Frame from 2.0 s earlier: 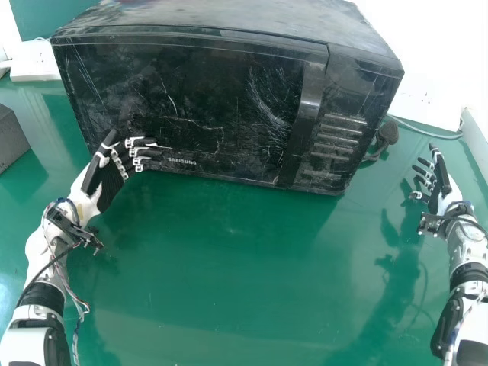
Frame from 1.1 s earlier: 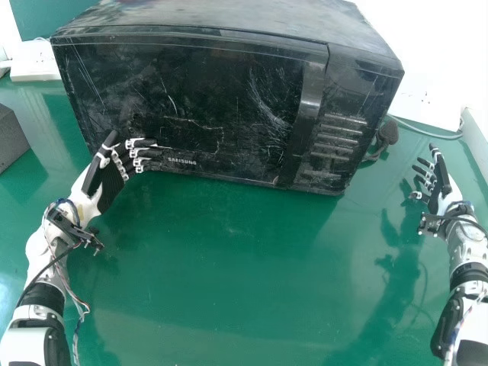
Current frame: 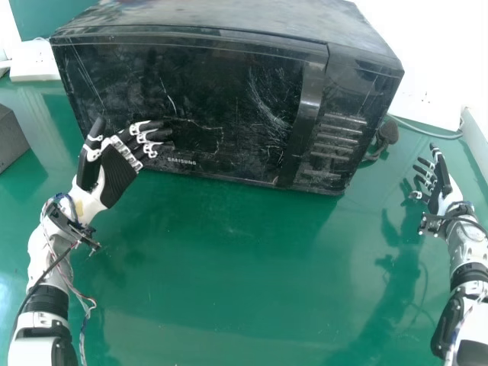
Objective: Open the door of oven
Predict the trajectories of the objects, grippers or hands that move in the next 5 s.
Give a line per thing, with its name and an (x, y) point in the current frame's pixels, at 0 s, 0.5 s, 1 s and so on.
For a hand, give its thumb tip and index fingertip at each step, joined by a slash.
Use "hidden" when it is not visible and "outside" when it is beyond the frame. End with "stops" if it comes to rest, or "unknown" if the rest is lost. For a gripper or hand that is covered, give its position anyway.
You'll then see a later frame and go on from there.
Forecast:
left robot hand: (101, 119)/(163, 124) (99, 125)/(167, 129) (97, 133)/(172, 139) (96, 145)/(180, 153) (104, 147)/(196, 151) (108, 146)/(199, 143) (116, 140)/(206, 135) (125, 134)/(212, 128) (134, 128)/(219, 121) (145, 124)/(224, 118) (155, 120)/(228, 116)

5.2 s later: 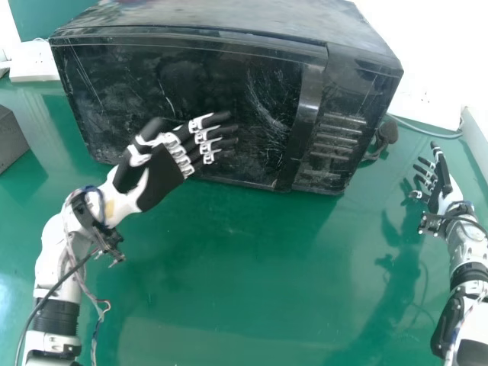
left robot hand: (159, 119)/(230, 114) (181, 116)/(240, 114) (203, 113)/(249, 113) (223, 111)/(259, 113) (236, 112)/(266, 117) (249, 112)/(274, 122) (262, 115)/(283, 124) (276, 117)/(291, 125) (286, 120)/(301, 129) (291, 123)/(307, 131) (308, 128)/(313, 138)

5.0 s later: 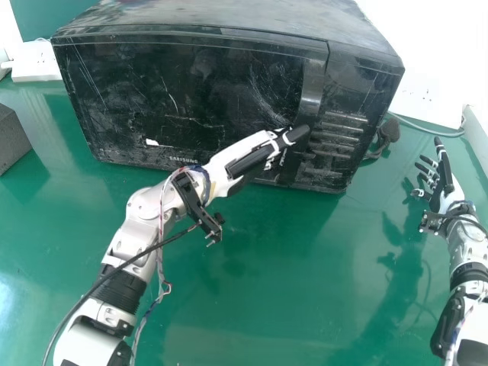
black microwave oven door: (191, 105) (190, 107) (189, 110) (189, 111) (188, 112) (188, 113) (188, 114) (188, 115) (187, 117) (185, 122) (182, 125)
left robot hand: (308, 128)/(313, 138) (310, 131)/(316, 140) (307, 138)/(316, 145) (305, 140)/(316, 149) (305, 142)/(320, 152) (306, 142)/(323, 154) (306, 142)/(323, 160) (305, 143)/(322, 170) (303, 149)/(319, 183) (296, 160)/(312, 196) (289, 166)/(306, 206)

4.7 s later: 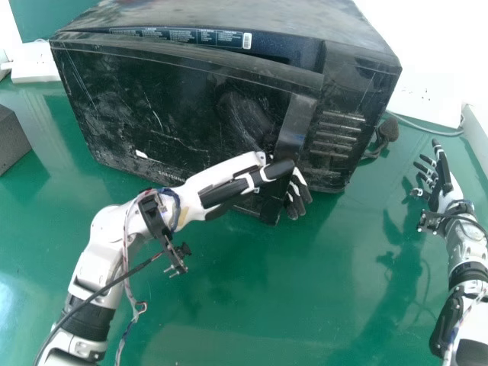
black microwave oven door: (184, 124) (182, 126) (178, 129) (174, 132) (168, 137) (162, 141) (158, 143) (151, 148) (142, 156) (132, 164) (121, 169)
left robot hand: (293, 165)/(310, 201) (286, 167)/(303, 208) (279, 170)/(297, 213) (267, 174)/(287, 221) (249, 184)/(270, 231) (233, 194)/(255, 241) (217, 191)/(247, 252) (199, 208)/(227, 271) (169, 240)/(201, 292) (133, 270)/(176, 310) (92, 282)/(150, 317)
right robot hand: (435, 140)/(421, 156) (434, 141)/(419, 156) (432, 139)/(418, 155) (431, 138)/(416, 154) (429, 139)/(414, 154) stops

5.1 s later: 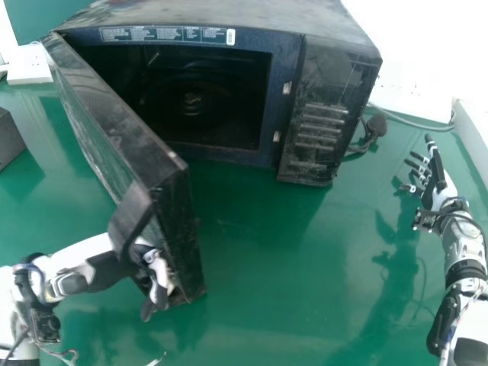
black microwave oven door: (119, 169) (99, 177) (79, 187) (67, 195) (55, 203) stops
left robot hand: (84, 284)/(145, 319) (53, 307)/(117, 334) (17, 299)/(85, 326) outside outside outside outside outside outside outside outside
right robot hand: (428, 136)/(411, 153) (428, 136)/(411, 153) (429, 136)/(413, 154) (429, 140)/(413, 158) (430, 145)/(414, 162) stops

